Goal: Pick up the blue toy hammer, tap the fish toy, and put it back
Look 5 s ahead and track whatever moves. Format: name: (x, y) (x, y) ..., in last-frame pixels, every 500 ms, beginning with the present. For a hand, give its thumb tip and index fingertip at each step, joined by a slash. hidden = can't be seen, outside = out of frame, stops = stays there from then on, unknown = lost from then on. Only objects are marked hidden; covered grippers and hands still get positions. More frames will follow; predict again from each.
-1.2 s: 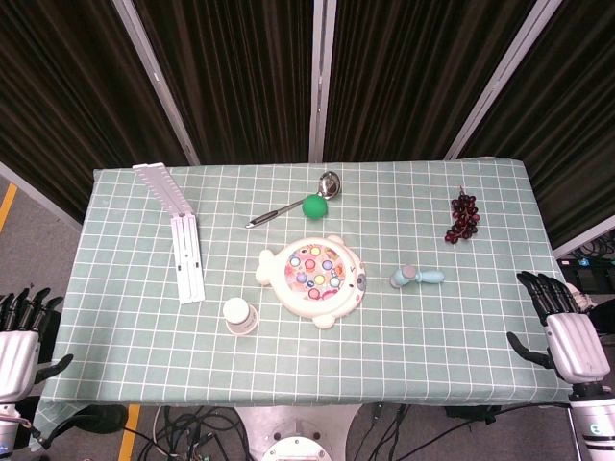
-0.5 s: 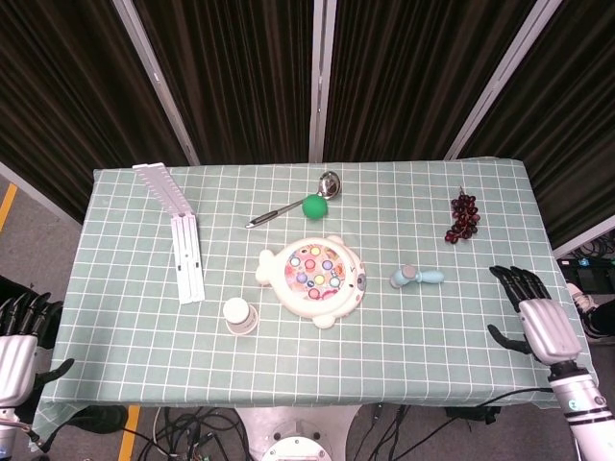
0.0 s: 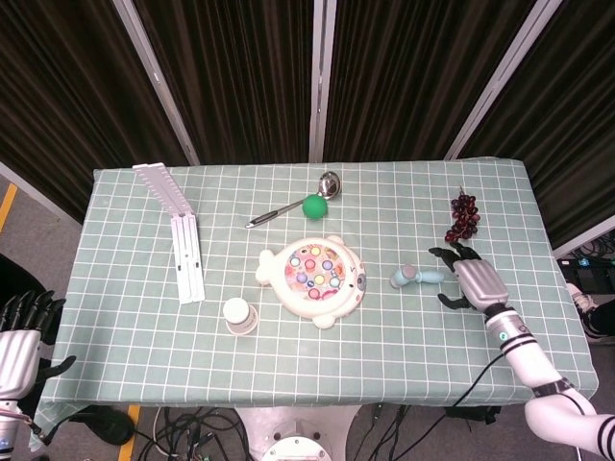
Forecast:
blue toy hammer: (416, 277) (416, 277) (416, 277) (416, 277) (419, 275) (411, 275) (371, 274) (351, 270) (342, 264) (330, 256) (334, 249)
right robot hand: (438, 295)/(429, 250) (420, 288)/(412, 262) (413, 283)/(409, 267) (410, 281)/(409, 268) (412, 279)/(412, 267) (405, 279)/(403, 265) (366, 279)/(361, 263) (347, 275)/(341, 259) (338, 268)/(333, 252) (326, 261)/(320, 245) (331, 254)/(326, 237)

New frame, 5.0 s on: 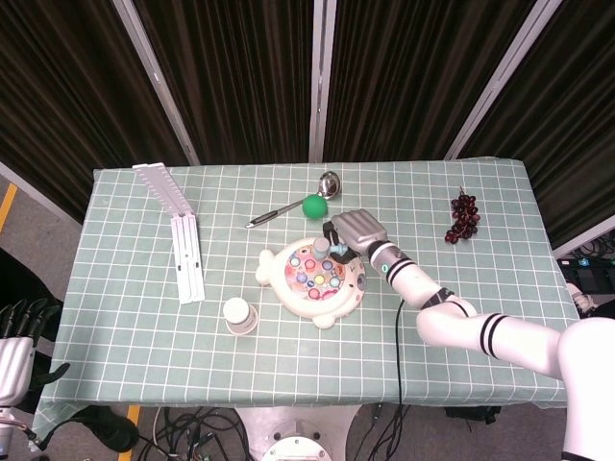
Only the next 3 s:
blue toy hammer: (334, 249) (327, 256) (348, 250) (394, 267) (401, 275) stops
right robot hand: (331, 254)/(326, 237) (323, 261)/(318, 245) (343, 255)/(340, 239) (389, 272)/(385, 257) (395, 279)/(388, 262) (403, 282)/(389, 260) (412, 279)/(398, 253)

